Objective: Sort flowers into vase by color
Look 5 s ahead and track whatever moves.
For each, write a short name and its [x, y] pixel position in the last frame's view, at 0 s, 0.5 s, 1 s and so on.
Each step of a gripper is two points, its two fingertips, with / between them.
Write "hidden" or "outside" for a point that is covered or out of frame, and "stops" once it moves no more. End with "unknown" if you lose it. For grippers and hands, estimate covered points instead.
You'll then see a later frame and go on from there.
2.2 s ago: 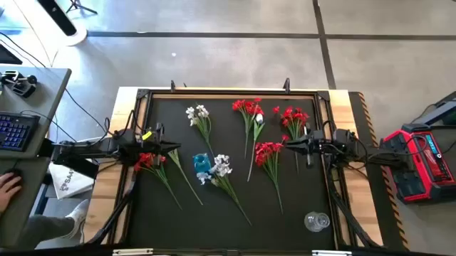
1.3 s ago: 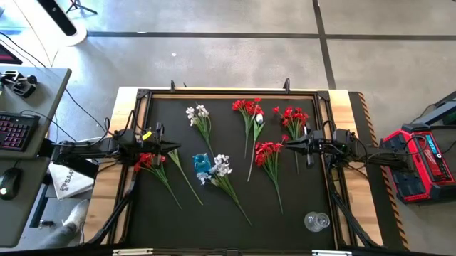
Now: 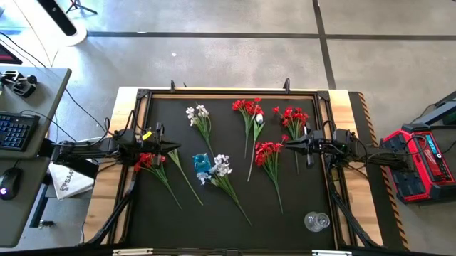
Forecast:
left gripper: [181, 144]/[181, 146] [179, 136]/[179, 138] stops
right gripper: [284, 144]/[284, 146] [283, 143]/[283, 146] [288, 140]/[288, 147] [309, 133]/[310, 148] [290, 131]/[291, 149] [292, 132]/[293, 148] [293, 134]/[295, 145] [295, 136]/[297, 141] stops

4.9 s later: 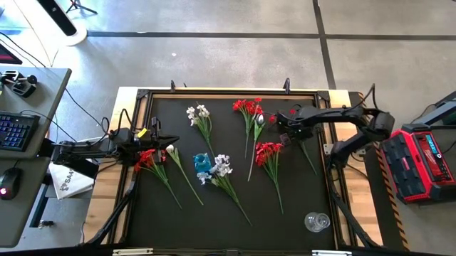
red flower bunch: [293, 132] [295, 126] [287, 123] [287, 123] [286, 120] [282, 109] [259, 111] [227, 147] [234, 151] [230, 157] [231, 164]
right gripper: [294, 134]/[297, 142] [293, 129]/[295, 136] [277, 123]/[280, 135] [281, 123]/[285, 135] [287, 125]/[289, 129] [288, 121]/[289, 124] [266, 119]/[266, 122] [239, 133]/[239, 136] [231, 132]/[231, 135] [222, 139]/[222, 142] [234, 148]/[235, 151]

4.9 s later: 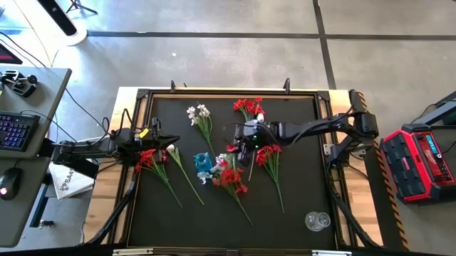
red flower bunch: [231, 164] [234, 164] [235, 164] [226, 159] [213, 129] [211, 131] [212, 131] [212, 128] [212, 126] [208, 131] [204, 137]
red flower bunch: [248, 120] [248, 120] [247, 120] [248, 120] [255, 120] stops
right gripper: [233, 147]/[234, 150] [238, 150]/[239, 153] [240, 148]/[242, 151] [234, 144]/[236, 147] [233, 125]/[233, 129] [232, 122]/[231, 127] [229, 125]/[228, 130] [226, 129]/[226, 133] [222, 133]/[223, 136] [215, 137]/[215, 140] [207, 142]/[207, 145]

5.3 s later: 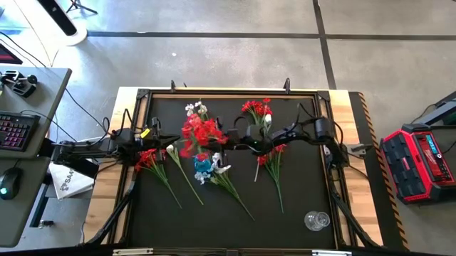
white tulip: [262, 142] [262, 142] [262, 142] [262, 142] [262, 142] [261, 142] [262, 143] [263, 136] [273, 153] [303, 200] [315, 212]
left gripper: [181, 137]/[181, 139] [181, 137]/[181, 139] [181, 137]/[181, 139] [181, 137]/[181, 139] [181, 138]/[181, 140] [182, 139]/[182, 141] [182, 139]/[182, 141] [181, 142]/[181, 144] [181, 145]/[181, 147] stops
right gripper: [202, 144]/[202, 147] [215, 142]/[214, 152] [227, 139]/[225, 156] [238, 137]/[237, 155] [250, 134]/[251, 151] [260, 133]/[262, 147] [262, 139]/[263, 146] [263, 140]/[264, 143] [274, 160]/[274, 163] [303, 208]/[302, 211] [316, 216]/[316, 219]

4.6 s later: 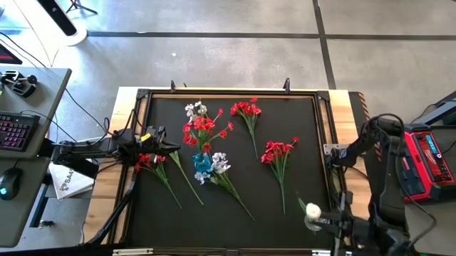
white tulip: [311, 211] [316, 213] [316, 206] [314, 211] [312, 215] [311, 219] [312, 218] [313, 219] [312, 222] [307, 213] [306, 203]
right gripper: [311, 220]/[310, 223] [318, 215]/[317, 218] [316, 209]/[316, 212] [315, 211]/[314, 214] [313, 212]/[312, 215] [311, 214]/[311, 217] [312, 213]/[312, 216] [313, 216]/[313, 218] [313, 218]/[312, 221] [311, 211]/[310, 217] [316, 202]/[313, 213]

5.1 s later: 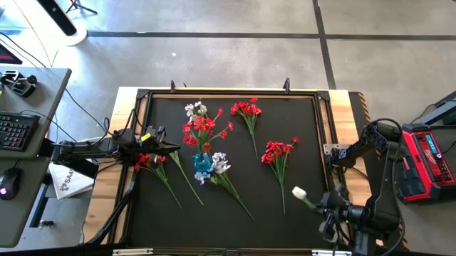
white tulip: [308, 203] [278, 194] [259, 196] [259, 196] [259, 196] [259, 196] [258, 196] [253, 191] [246, 185] [257, 177] [269, 168]
clear glass vase: [327, 224] [312, 228] [306, 231] [306, 231] [306, 226] [306, 225] [303, 224] [292, 220] [278, 215] [275, 205] [271, 195]
red flower bunch: [279, 165] [279, 165] [279, 165] [279, 165] [279, 165] [279, 165] [279, 165] [278, 160] [277, 154] stops
left gripper: [181, 146]/[181, 148] [181, 146]/[181, 148] [180, 145]/[180, 147] [175, 152]/[175, 154] [178, 166]/[178, 168] [190, 189]/[190, 191] [205, 191]/[204, 193] [209, 190]/[208, 192] [209, 189]/[209, 191] [204, 192]/[203, 194] [198, 194]/[197, 196]
right gripper: [318, 202]/[316, 213] [321, 203]/[316, 218] [298, 201]/[294, 223] [296, 209]/[288, 226] [296, 212]/[288, 224] [296, 214]/[290, 222] [293, 213]/[288, 220] [282, 207]/[276, 214] [269, 201]/[262, 207] [269, 193]/[263, 200] [270, 186]/[265, 194]

